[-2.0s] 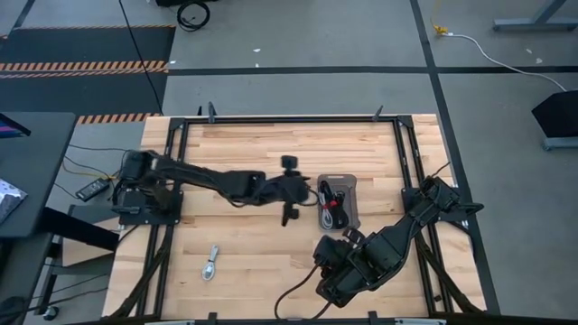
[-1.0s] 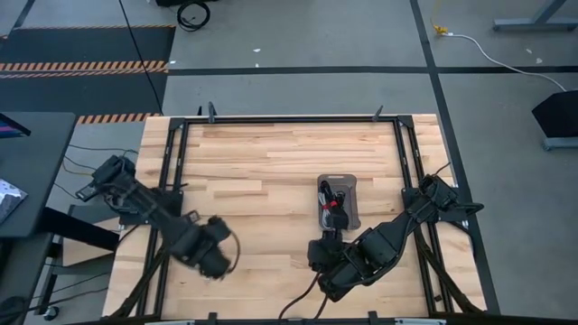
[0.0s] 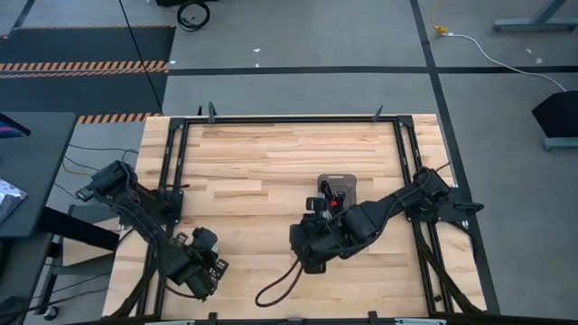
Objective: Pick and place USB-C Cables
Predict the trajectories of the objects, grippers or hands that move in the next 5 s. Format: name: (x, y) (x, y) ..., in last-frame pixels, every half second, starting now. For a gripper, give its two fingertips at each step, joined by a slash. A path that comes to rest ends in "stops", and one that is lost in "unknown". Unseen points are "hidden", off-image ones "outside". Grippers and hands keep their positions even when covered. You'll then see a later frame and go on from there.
white coiled USB-C cable: (210, 264) hidden hidden hidden (247, 236) (261, 244) (263, 248) stops
robot's left gripper: (206, 251)/(212, 255) (211, 257)/(217, 261) (211, 257)/(216, 261) (221, 251)/(224, 255) (256, 224)/(258, 227) (271, 241)/(272, 245) (272, 242)/(273, 246) stops
robot's right gripper: (298, 241)/(299, 228) (302, 252)/(302, 238) (302, 252)/(302, 238) (298, 248)/(298, 234) (301, 229)/(303, 216) (282, 253)/(283, 238) (280, 253)/(280, 239) (277, 251)/(277, 238) (275, 251)/(275, 238) (275, 246)/(275, 239) (276, 243)/(276, 241)

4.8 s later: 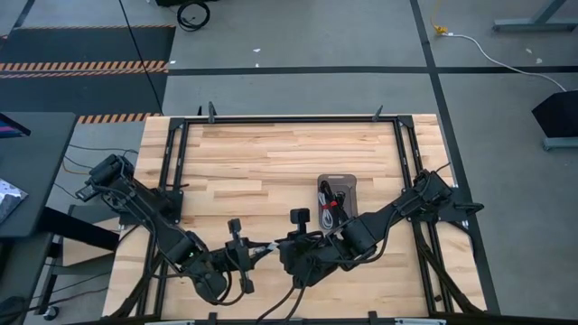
white coiled USB-C cable: (265, 250) hidden hidden hidden (310, 196) hidden hidden (322, 200) hidden hidden hidden
robot's left gripper: (271, 246)/(272, 249) (266, 236)/(268, 246) (263, 236)/(266, 250) (261, 236)/(264, 250) (260, 235)/(263, 249) (260, 233)/(262, 247) (260, 233)/(263, 246) (257, 236)/(259, 249) stops
robot's right gripper: (276, 243)/(276, 242) (285, 235)/(285, 233) (315, 207)/(315, 206) (327, 199)/(327, 198) (316, 191)/(317, 190) (314, 200)/(315, 198) (303, 204)/(303, 202) (333, 192)/(334, 190) (350, 185)/(351, 184) (347, 191)/(347, 190) (340, 196)/(343, 189)

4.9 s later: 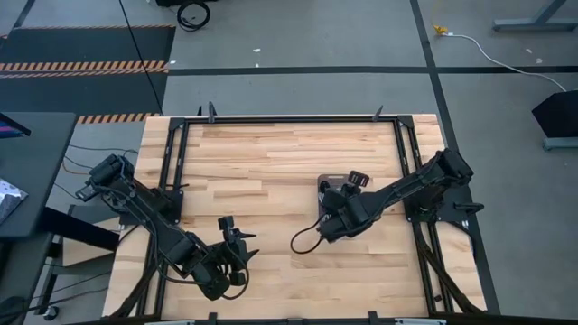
robot's left gripper: (256, 236)/(259, 249) (256, 236)/(259, 249) (256, 236)/(259, 249) (256, 237)/(259, 251) (261, 228)/(263, 241) (256, 235)/(258, 249) (251, 243)/(254, 256) (250, 245)/(252, 259) stops
robot's right gripper: (341, 195)/(343, 189) (333, 227)/(336, 215) (345, 211)/(348, 201) (351, 221)/(355, 212) (343, 218)/(341, 210) (328, 210)/(322, 205) (326, 207)/(319, 203) (320, 205)/(313, 202) (309, 206)/(307, 204) (310, 207)/(308, 205) (309, 202)/(308, 201)

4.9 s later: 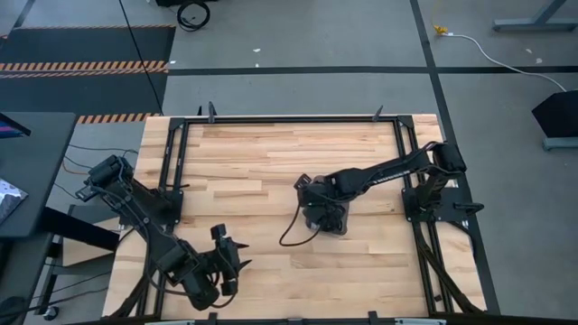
white coiled USB-C cable: hidden hidden hidden (304, 209) (299, 198) (295, 191) (293, 191) stops
gray plastic container with cables: (328, 206) (326, 209) (322, 212) (310, 216) (305, 204) (301, 197) (300, 196) stops
robot's right gripper: (310, 203)/(309, 202) (308, 199)/(307, 199) (309, 197)/(309, 196) (307, 195)/(307, 195) (302, 177)/(302, 177) (298, 178)/(298, 178) (297, 176)/(297, 176) stops

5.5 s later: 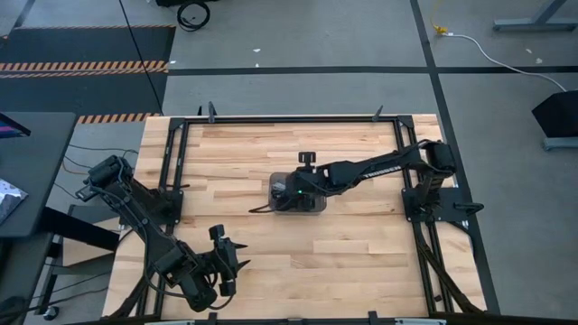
robot's left gripper: (248, 247)/(250, 260) (252, 243)/(255, 256) (288, 270)/(283, 285) (301, 228)/(299, 241) (263, 203)/(262, 212) (233, 197)/(233, 200) (235, 202)/(235, 202) (233, 203)/(233, 204) (224, 199)/(224, 200) (217, 201)/(217, 202) (217, 205)/(217, 205)
robot's right gripper: (295, 180)/(295, 174) (282, 200)/(282, 194) (289, 219)/(289, 213) (305, 216)/(306, 210) (284, 218)/(285, 212) (299, 204)/(299, 198) (330, 190)/(330, 186) (347, 191)/(347, 190) (355, 187)/(355, 187) (361, 186)/(361, 186) (362, 187)/(362, 187)

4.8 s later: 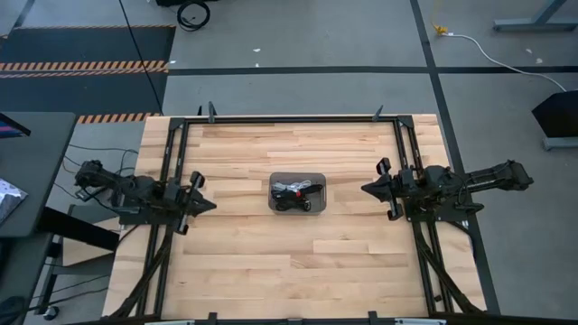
robot's left gripper: (216, 207)/(216, 207) (221, 198)/(221, 198) (222, 194)/(222, 194) (222, 189)/(222, 189) (224, 191)/(224, 191) (224, 193)/(224, 193) (226, 187)/(226, 187) stops

